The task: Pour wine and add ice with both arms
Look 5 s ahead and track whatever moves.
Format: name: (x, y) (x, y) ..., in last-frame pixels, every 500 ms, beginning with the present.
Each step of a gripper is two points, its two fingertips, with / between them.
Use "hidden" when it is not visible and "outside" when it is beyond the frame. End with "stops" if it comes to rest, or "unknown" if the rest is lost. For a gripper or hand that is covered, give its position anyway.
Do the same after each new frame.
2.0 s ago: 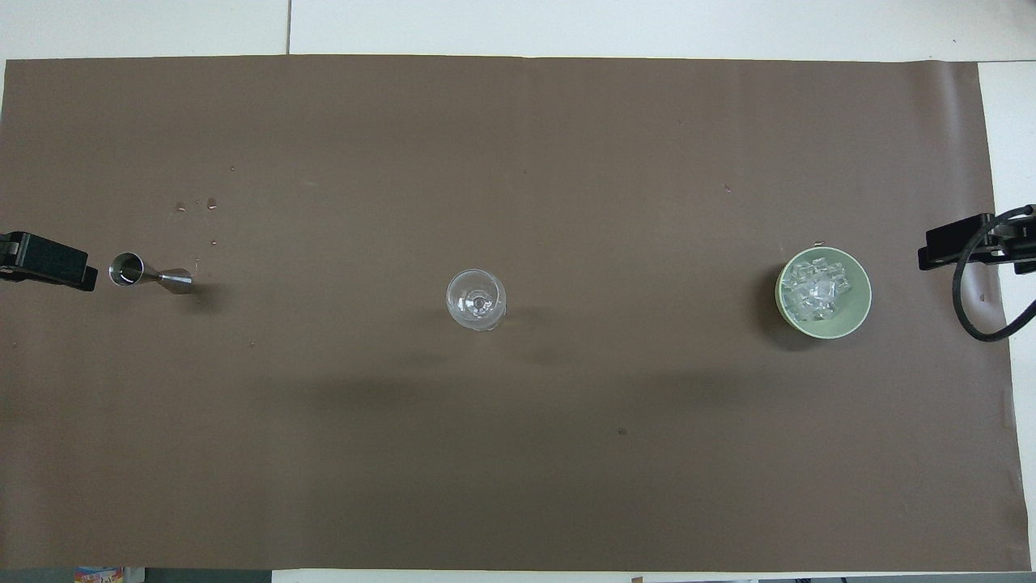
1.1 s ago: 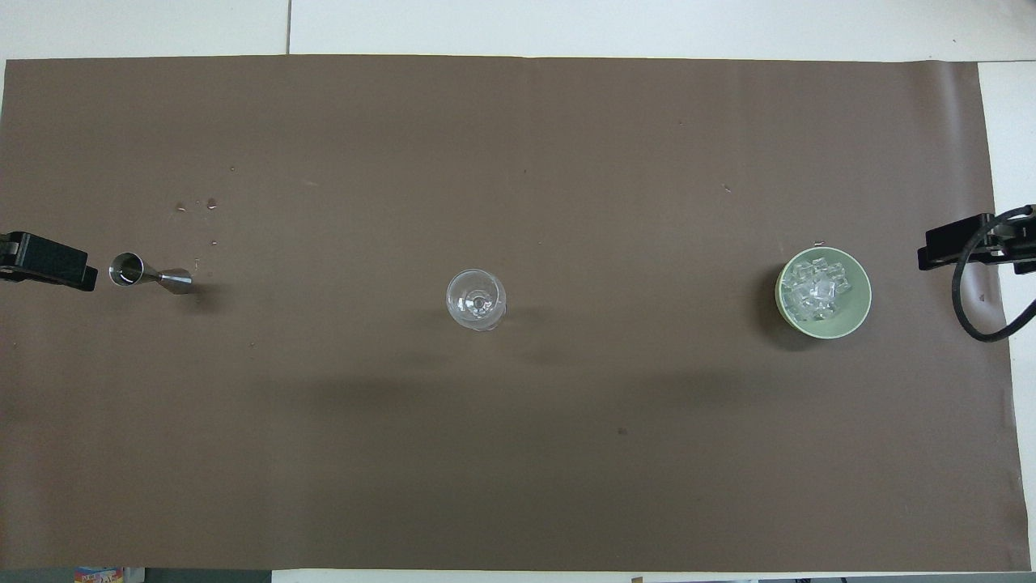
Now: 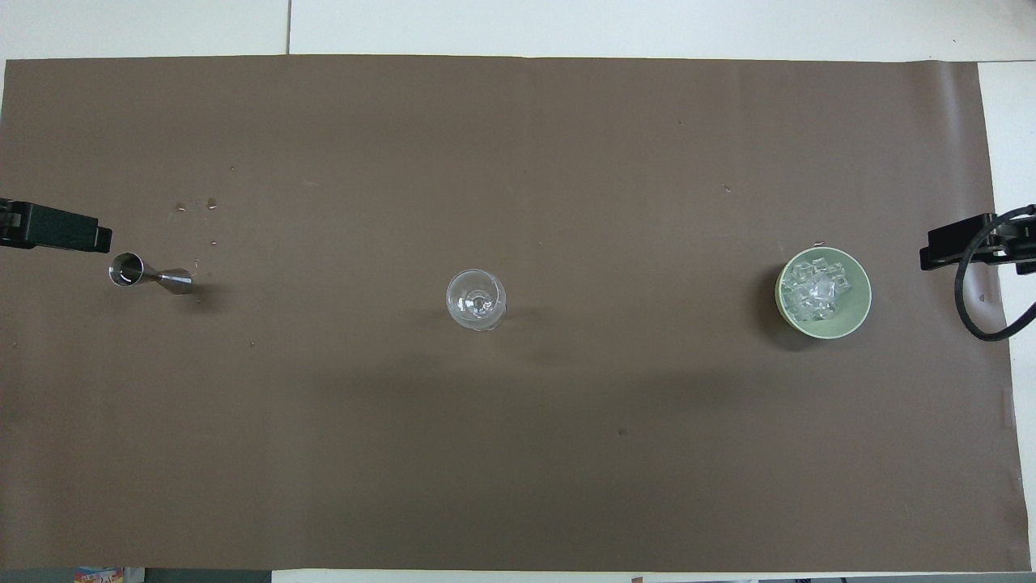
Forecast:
robot's left gripper: (100, 245)/(8, 237) (121, 307)/(20, 286) (53, 313)/outside (108, 260)/(25, 267) (138, 170)/(91, 229) (106, 160)/(95, 226) (76, 187)/(81, 247) (94, 229)/(101, 285) (124, 244)/(135, 299) (144, 249)/(159, 302) (144, 247)/(163, 298)

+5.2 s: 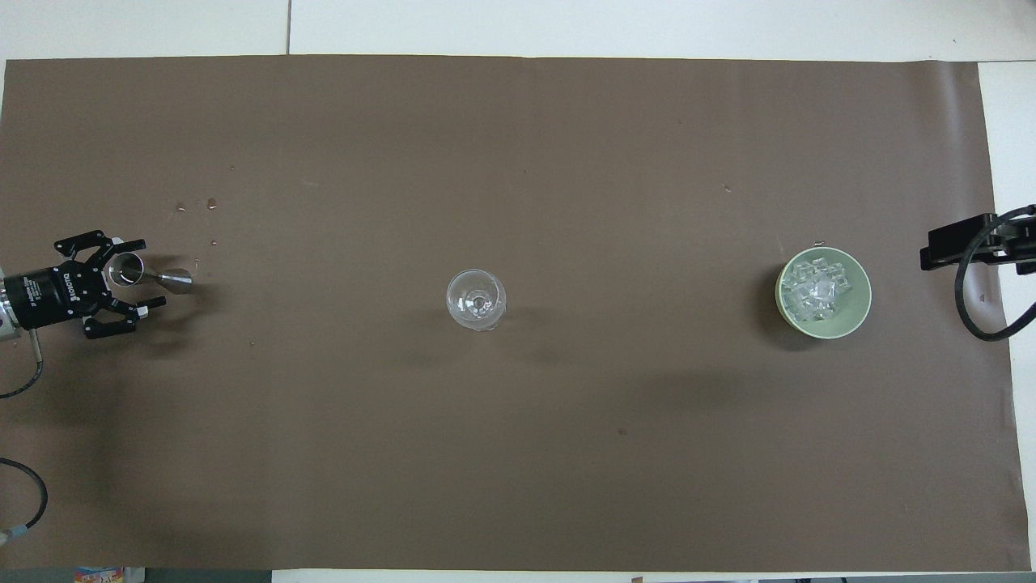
steel jigger: (149, 274) (149, 273) (148, 269) (143, 259) (158, 240) (243, 215) (345, 217) (414, 255) (438, 281) (442, 291) (442, 292)
robot's left gripper: (146, 246)/(165, 297) (147, 247)/(166, 298) (162, 259)/(169, 276) (155, 255)/(160, 267) (176, 233)/(181, 248) (255, 209)/(261, 225) (364, 213)/(370, 228) (415, 251)/(417, 267) (428, 275)/(428, 291) (422, 275)/(420, 290) (418, 271)/(416, 287)

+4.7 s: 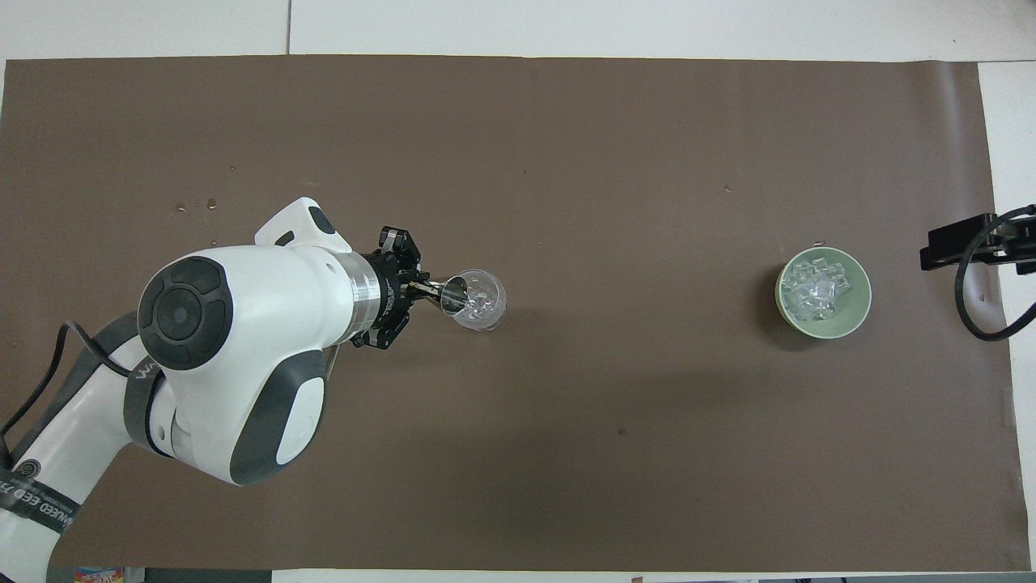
steel jigger: (442, 293) (442, 291) (437, 291) (433, 289) (437, 287) (437, 283) (428, 280) (391, 261) (305, 232) (217, 215) (152, 214)
robot's left gripper: (422, 274)/(419, 290) (417, 269)/(413, 284) (418, 268)/(414, 283) (409, 266)/(404, 282) (410, 271)/(404, 286) (405, 264)/(399, 280) (405, 260)/(401, 277) (373, 249)/(372, 266) (295, 224)/(296, 241) (221, 210)/(226, 225) (160, 210)/(168, 222)
robot's right gripper: (1019, 262)/(928, 259) (1019, 262)/(928, 259) (1020, 263)/(929, 259) (1020, 263)/(929, 259) (1017, 261)/(926, 258) (1002, 248)/(914, 245) (926, 258)/(853, 259) (872, 276)/(810, 277) (853, 283)/(806, 284) (842, 282)/(806, 283) (829, 284)/(815, 285)

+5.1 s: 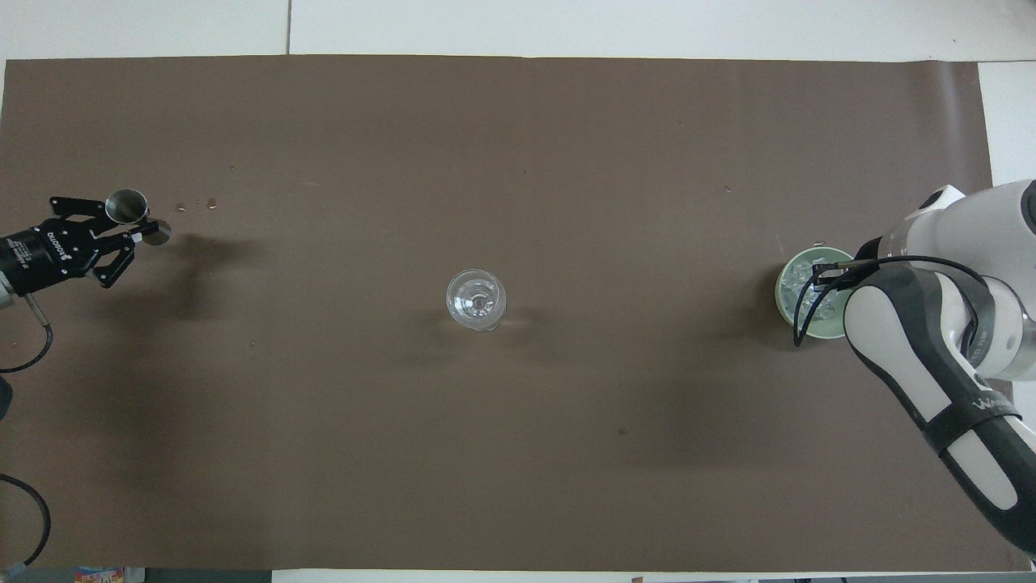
steel jigger: (136, 215) (127, 220) (141, 241) (131, 246) stops
clear ice cube: (821, 287) (807, 242) (711, 230) hidden hidden hidden hidden hidden hidden (479, 300) (479, 300)
robot's left gripper: (149, 212)/(156, 224) (133, 215)/(142, 225) (148, 235)/(157, 245) (124, 230)/(151, 258) (89, 255)/(125, 301) (51, 265)/(68, 327) (34, 220)/(11, 286) (99, 180)/(53, 240) (162, 185)/(92, 225) (102, 222)/(16, 245) (87, 265)/outside
robot's right gripper: (830, 283)/(817, 283) (822, 230)/(806, 232) (675, 218)/(656, 220) (519, 246)/(499, 248) (463, 263)/(445, 264) (479, 281)/(462, 282) (482, 285)/(464, 287) (495, 285)/(450, 288) (550, 248)/(502, 248) (708, 207)/(626, 202) (910, 204)/(814, 197)

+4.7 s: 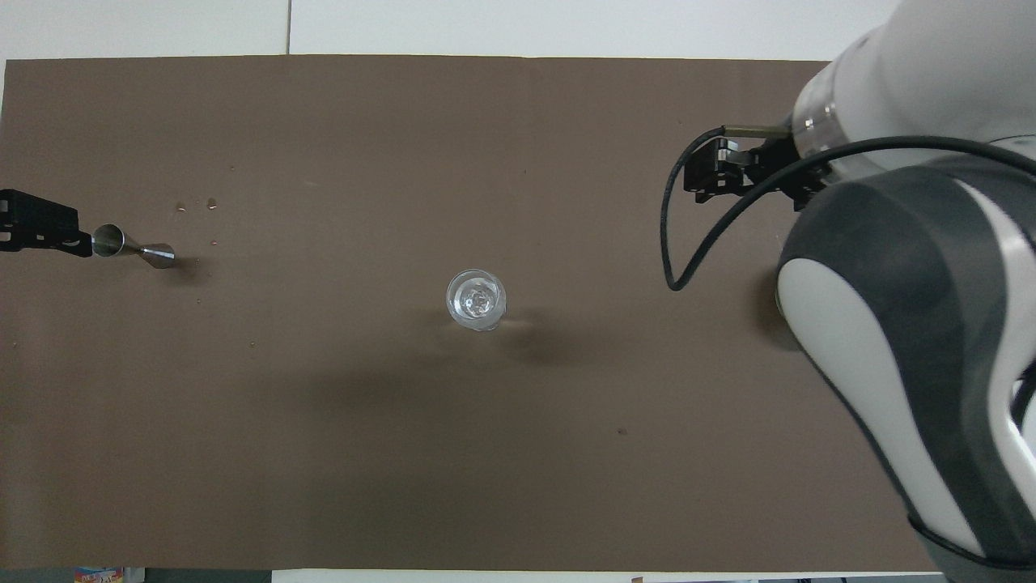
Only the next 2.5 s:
robot's left gripper: (83, 249)/outside (93, 268)/(2, 282) stops
robot's right gripper: (803, 199)/(712, 191) (983, 215)/(885, 208) outside/(963, 246) outside/(961, 242) outside/(952, 243) outside/(949, 251)

